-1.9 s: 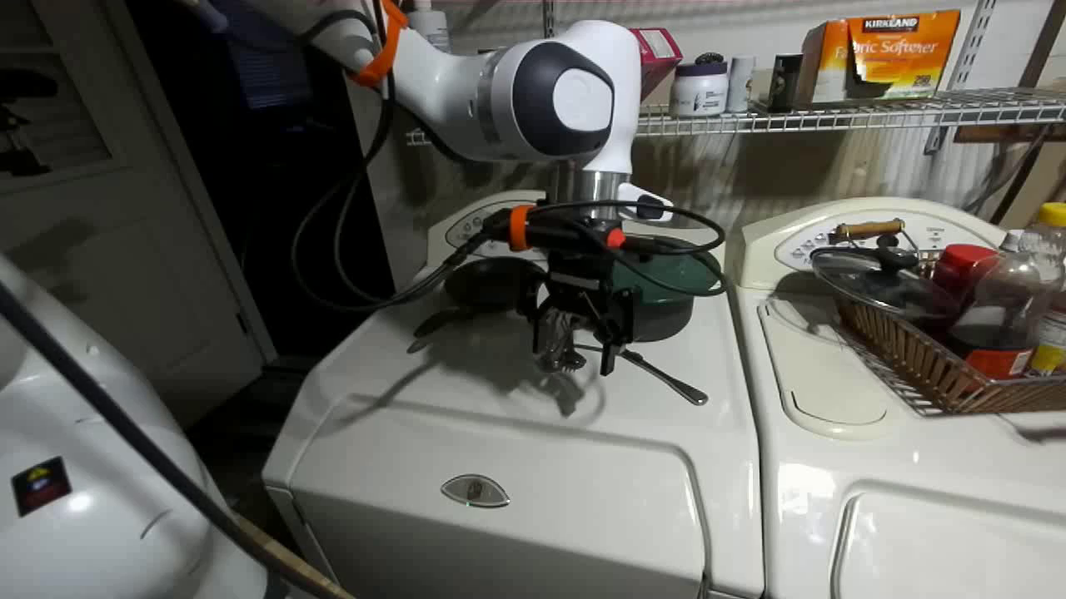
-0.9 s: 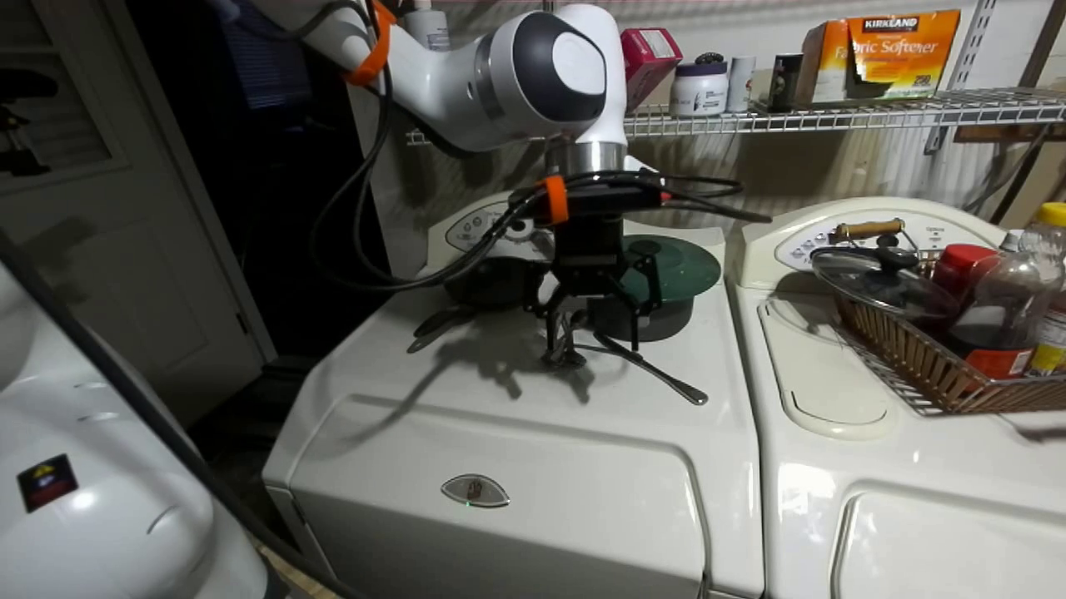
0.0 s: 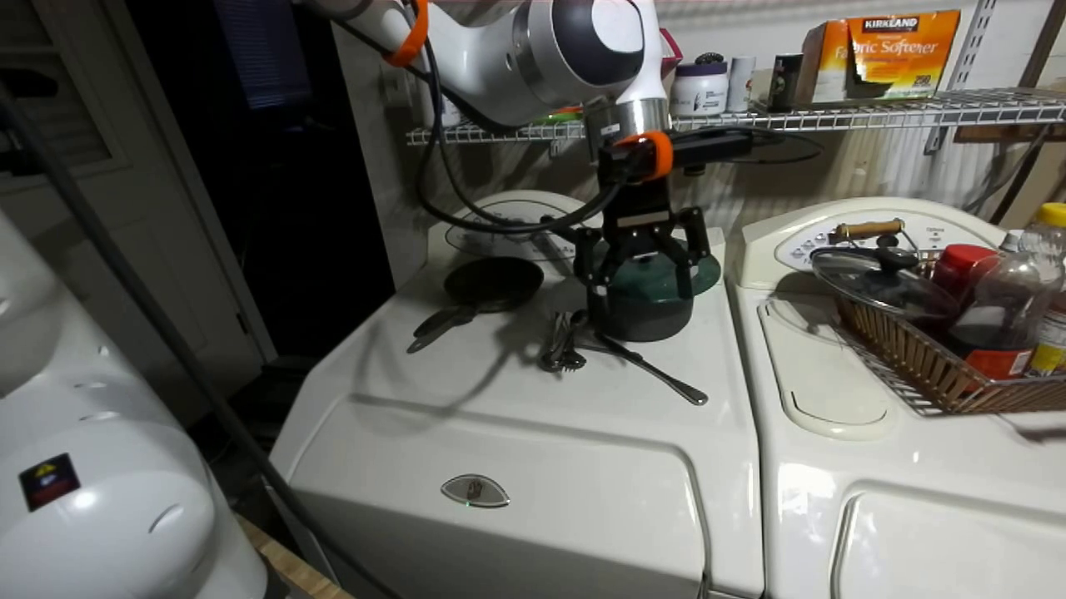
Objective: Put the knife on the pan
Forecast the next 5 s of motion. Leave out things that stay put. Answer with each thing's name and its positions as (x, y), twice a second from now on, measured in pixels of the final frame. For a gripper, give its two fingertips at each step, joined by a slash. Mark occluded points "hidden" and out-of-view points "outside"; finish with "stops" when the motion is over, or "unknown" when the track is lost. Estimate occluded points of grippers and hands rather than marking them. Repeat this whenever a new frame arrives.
gripper: (686, 299)/(617, 315) (683, 302)/(624, 320) (700, 325)/(654, 348) (694, 341)/(653, 365) (689, 336)/(651, 359) (689, 339)/(651, 361) (682, 344)/(645, 366) (674, 362)/(645, 379) (669, 375)/(659, 381) (665, 379)/(661, 381) (643, 386)/(639, 389)

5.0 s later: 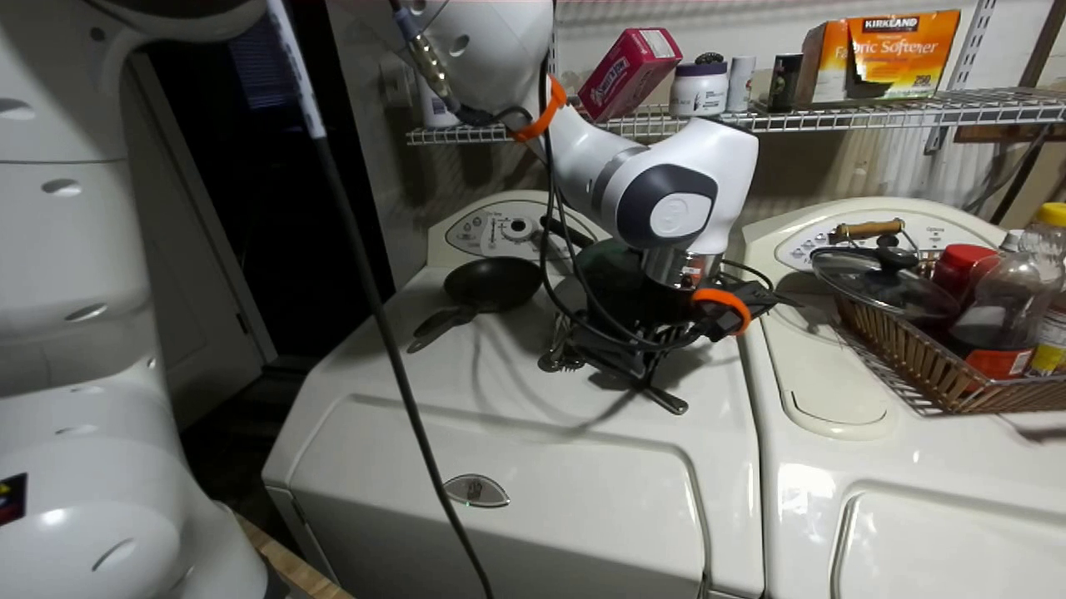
silver table knife: (638, 381) (622, 373) (565, 344) (520, 314) (517, 312) (500, 291) stops
gripper: (643, 386)/(639, 389) (628, 380)/(623, 383) (565, 353)/(560, 355) (525, 318)/(521, 320) (525, 318)/(521, 320) (508, 295)/(503, 297) (511, 288)/(505, 289) (517, 291)/(511, 292) (514, 296)/(509, 297) (516, 296)/(510, 297) (521, 294)/(497, 298)

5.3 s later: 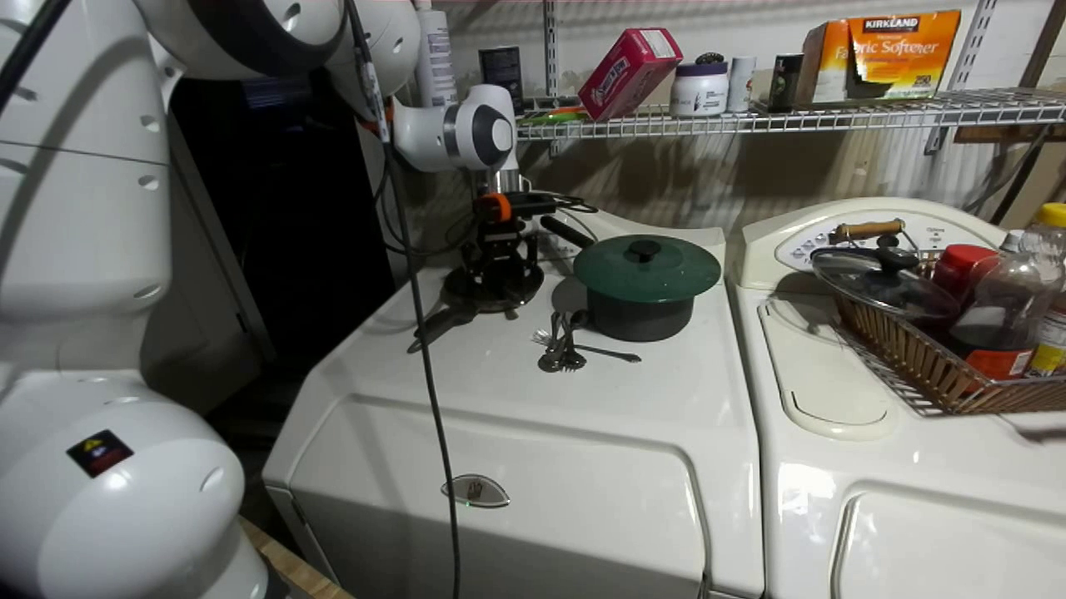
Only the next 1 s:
gripper: (521, 288)/(487, 294) (503, 255)/(458, 265) (502, 237)/(450, 242)

